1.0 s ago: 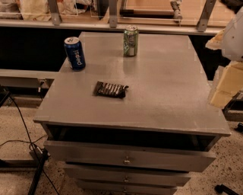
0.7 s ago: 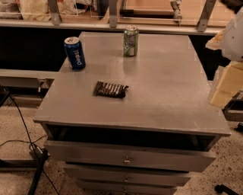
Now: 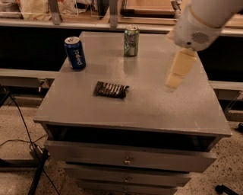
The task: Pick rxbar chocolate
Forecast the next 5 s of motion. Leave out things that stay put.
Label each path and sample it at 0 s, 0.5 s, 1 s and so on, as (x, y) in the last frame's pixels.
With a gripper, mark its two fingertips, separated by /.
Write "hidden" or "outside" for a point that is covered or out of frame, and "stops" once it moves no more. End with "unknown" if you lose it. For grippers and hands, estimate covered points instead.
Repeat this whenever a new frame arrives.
black rxbar chocolate bar: (111, 90) (111, 90) (111, 90) (111, 90) (111, 90) (111, 90) (111, 90) (111, 90) (111, 90) (112, 87) (112, 85)
robot gripper with yellow fingers: (170, 90)/(170, 44) (132, 80)/(138, 43) (104, 78)/(112, 44) (100, 87)/(108, 55) (103, 99)/(110, 68) (106, 104)/(112, 73) (106, 105)/(112, 74) (106, 103)/(112, 76) (109, 98)/(111, 82) (110, 93)/(112, 83) (111, 91)/(113, 81)

